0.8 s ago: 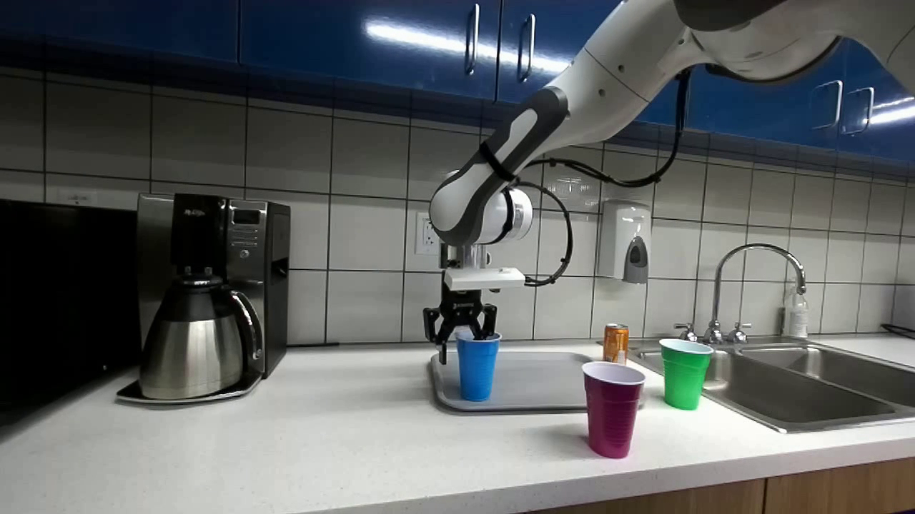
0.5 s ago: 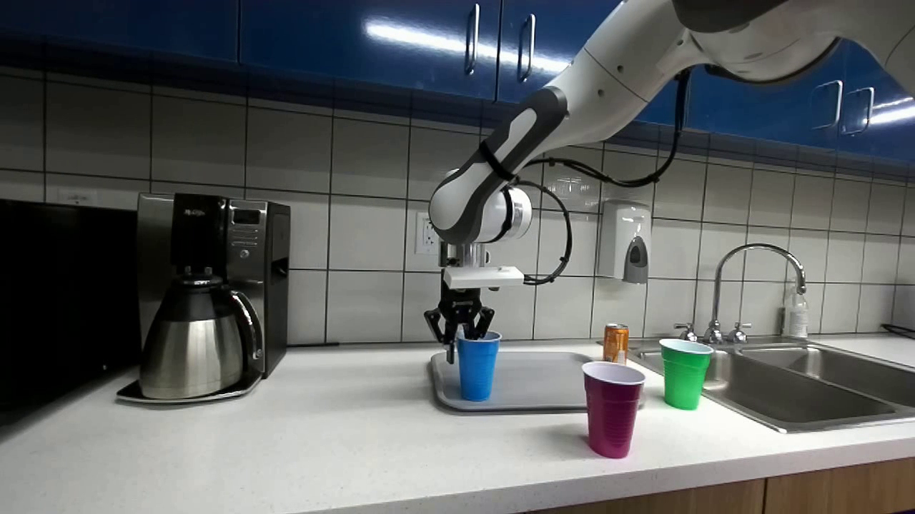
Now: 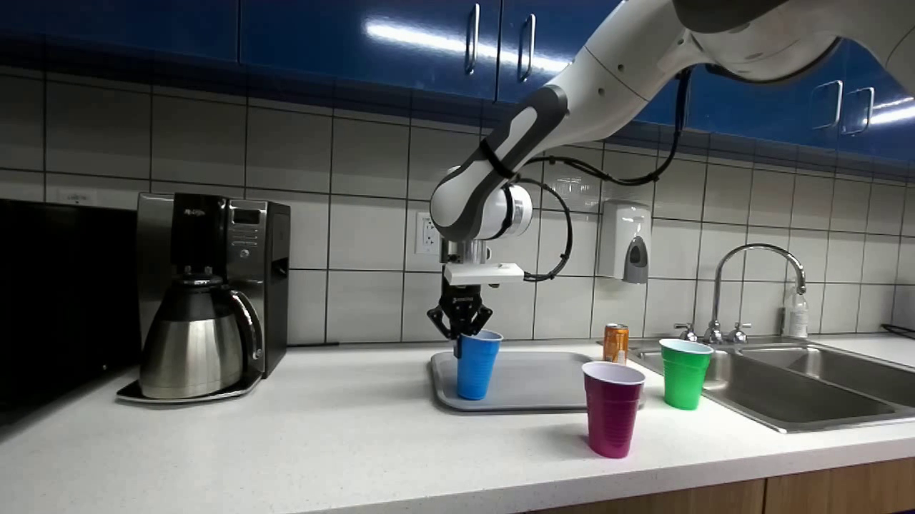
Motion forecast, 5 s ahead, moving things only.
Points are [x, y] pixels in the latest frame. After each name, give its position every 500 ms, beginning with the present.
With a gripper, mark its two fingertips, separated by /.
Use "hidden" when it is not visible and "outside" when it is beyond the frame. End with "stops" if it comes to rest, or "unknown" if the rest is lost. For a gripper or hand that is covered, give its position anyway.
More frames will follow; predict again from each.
blue plastic cup: [478, 364] [472, 355] [452, 348] [430, 346] [413, 360] [409, 383] stops
gripper: [460, 357]/[459, 357] [456, 347]/[455, 348] [440, 334]/[439, 334] [413, 338]/[412, 338] [395, 352]/[394, 353] [392, 377]/[391, 377] [396, 380]/[389, 382] [408, 374]/[377, 385] [410, 353]/[368, 366] [407, 329]/[365, 340] [419, 317]/[378, 327]

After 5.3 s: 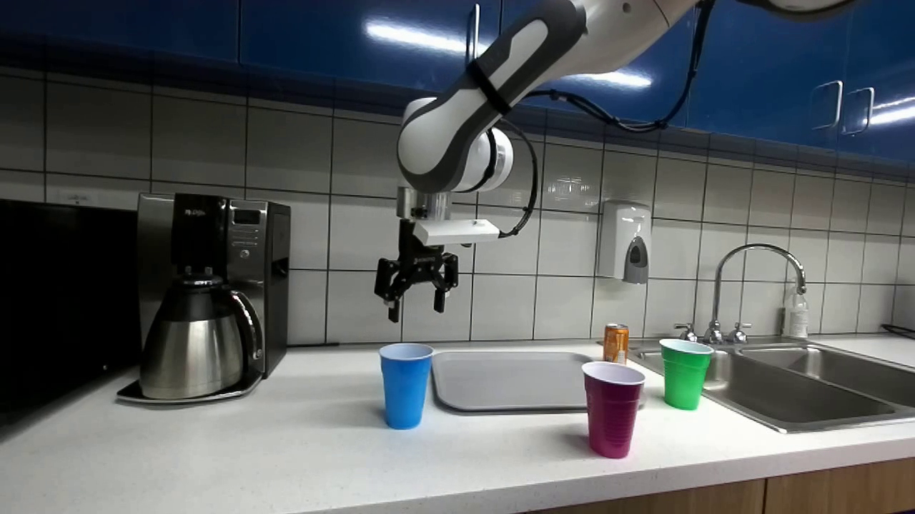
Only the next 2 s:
gripper: [436, 311]/[396, 321] [468, 304]/[430, 315] [498, 297]/[460, 307] [527, 290]/[487, 298] [543, 284]/[503, 292]

